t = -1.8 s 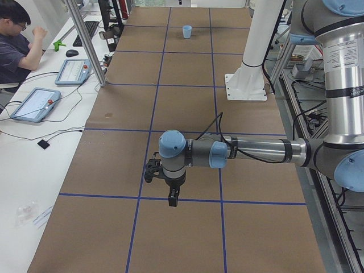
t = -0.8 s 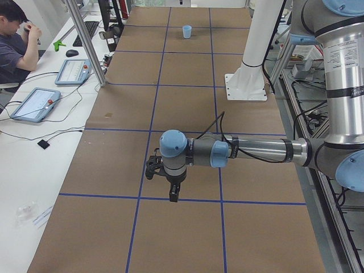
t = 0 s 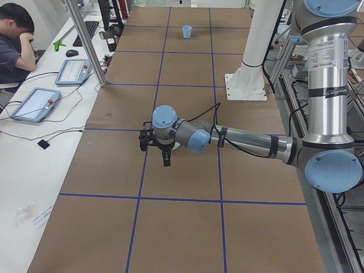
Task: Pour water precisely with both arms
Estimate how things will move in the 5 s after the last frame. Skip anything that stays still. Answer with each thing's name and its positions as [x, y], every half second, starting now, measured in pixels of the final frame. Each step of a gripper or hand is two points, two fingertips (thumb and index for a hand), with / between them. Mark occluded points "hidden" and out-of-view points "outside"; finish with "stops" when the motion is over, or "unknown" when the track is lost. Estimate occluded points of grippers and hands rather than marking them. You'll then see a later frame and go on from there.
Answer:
pale green bowl: [171, 143] [171, 143] [171, 143] [171, 143] [171, 143] [172, 136] [173, 129] [171, 104] [168, 75] [171, 79] [173, 81]
hand on the left: [24, 35]/[30, 34] [25, 36]/[30, 35] [25, 35]/[31, 34] [25, 35]/[31, 33] [25, 34]/[31, 32] [25, 35]/[31, 33] [26, 35]/[31, 34] [25, 35]/[31, 33] [25, 34]/[32, 32] [30, 30]/[35, 29] [29, 25]/[33, 24]
robot's left gripper: [167, 164]/[166, 146] [171, 158]/[169, 143] [174, 153]/[172, 139] [174, 154]/[173, 142] [175, 153]/[174, 145] [176, 148]/[176, 148] [176, 127]/[176, 126] [171, 90]/[170, 90] [174, 82]/[174, 82] [176, 86]/[175, 86] [176, 88]/[174, 82]

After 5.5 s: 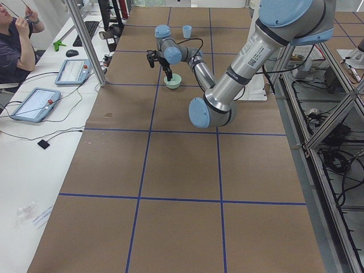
hand on the left: [22, 21]/[25, 18] [19, 21]/[21, 18] [16, 21]/[18, 17] [18, 24]/[19, 20] [30, 34]/[33, 32] [42, 44]/[47, 44] [47, 48]/[53, 49] stops
hand on the right: [27, 13]/[27, 7] [27, 14]/[27, 8] [28, 15]/[27, 10] [30, 19]/[29, 15] [36, 30]/[36, 30] [42, 41]/[42, 44] [45, 46]/[45, 51] stops
robot's left gripper: [167, 79]/[163, 69] [163, 79]/[160, 68] [165, 81]/[162, 71] [165, 82]/[162, 71] [165, 81]/[162, 71] [165, 82]/[162, 72] [165, 82]/[162, 72] [165, 85]/[162, 75] stops
robot's right gripper: [182, 2]/outside [192, 2]/outside [197, 5]/outside [195, 12]/[198, 8] [194, 20]/[197, 15] [194, 26]/[197, 19] [194, 31]/[197, 24] [192, 33]/[195, 26] [190, 34]/[193, 27] stops

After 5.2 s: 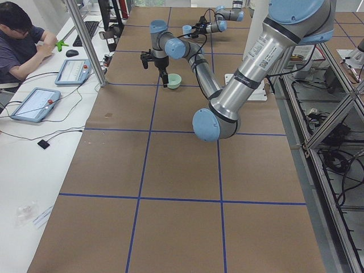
light blue cup: [187, 32] [187, 32] [187, 32] [187, 32] [187, 31] [186, 31] [185, 30] [181, 26] [176, 25] [171, 30] [168, 32]
hand on the left: [46, 47]/[52, 48] [47, 48]/[53, 48] [48, 49]/[54, 48] [41, 47]/[46, 44] [33, 44]/[37, 40] outside outside outside outside outside outside
hand on the right: [44, 46]/[45, 51] [44, 46]/[45, 51] [44, 46]/[44, 51] [37, 45]/[35, 49] [29, 44]/[25, 46] [22, 42]/[17, 42] [15, 39]/[10, 37] stops
robot's right gripper: [189, 36]/[192, 28] [189, 37]/[192, 30] [188, 36]/[191, 29] [187, 35]/[190, 28] [186, 35]/[189, 27] [184, 35]/[188, 28] [183, 34]/[186, 28] [180, 30]/[182, 24] [173, 29]/[173, 24] [164, 35]/[163, 29] [165, 45]/[161, 40]

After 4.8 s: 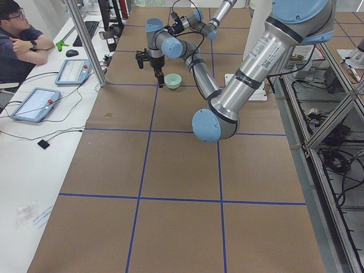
light blue cup: [168, 32] hidden hidden hidden hidden hidden [176, 64] hidden hidden hidden hidden
hand on the right: [15, 40]/[10, 39] [15, 40]/[10, 39] [15, 41]/[10, 39] [16, 41]/[10, 40] [18, 37]/[13, 36] [23, 28]/[18, 25] [28, 20]/[23, 14] [29, 16]/[24, 10] [28, 15]/[23, 8] stops
robot's left gripper: [162, 88]/[158, 78] [158, 88]/[155, 78] [152, 99]/[151, 88] [151, 108]/[152, 97] [151, 110]/[152, 99] [152, 112]/[152, 101] [152, 115]/[152, 103] stops
robot's right gripper: [162, 40]/[160, 35] [169, 50]/[164, 45] [178, 61]/[172, 57] [181, 68]/[175, 64] [182, 74]/[175, 69] [183, 75]/[177, 70] [182, 71]/[175, 66] [182, 72]/[175, 67] stops

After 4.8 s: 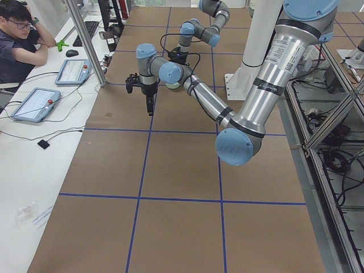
light blue cup: hidden hidden hidden hidden [174, 65] [171, 56] [170, 37] [171, 23] [173, 22] [175, 24] [178, 25]
robot's left gripper: [151, 116]/[152, 104] [151, 116]/[152, 104] [151, 116]/[152, 104] [152, 116]/[152, 104] [152, 116]/[152, 104] [152, 115]/[152, 104] [152, 113]/[153, 101] [154, 110]/[154, 98] stops
robot's right gripper: [183, 75]/[176, 70] [183, 74]/[176, 69] [184, 73]/[177, 68] [184, 74]/[177, 69] [181, 73]/[174, 67] [174, 61]/[169, 55] [170, 39]/[169, 32] [170, 26]/[173, 20] [171, 26]/[175, 21] [174, 28]/[178, 24] [175, 28]/[179, 24]

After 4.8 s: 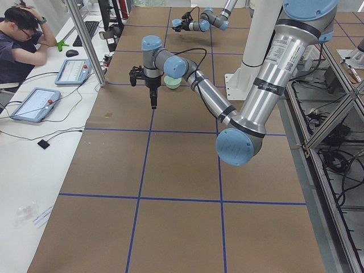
hand on the right: [28, 12]/[19, 7] outside outside outside [8, 20]/[14, 17] [8, 20]/[14, 18] [7, 21]/[14, 18] [8, 22]/[14, 19] [16, 24]/[18, 20] [24, 27]/[22, 20] [25, 27]/[23, 20]
robot's right gripper: [174, 28]/[178, 24] [176, 26]/[181, 22] [178, 27]/[182, 23] [179, 28]/[183, 24] [180, 28]/[184, 23] [180, 28]/[185, 23] [180, 28]/[185, 23] [182, 27]/[187, 21] [182, 26]/[187, 20] [182, 23]/[187, 17] [179, 16]/[183, 8]

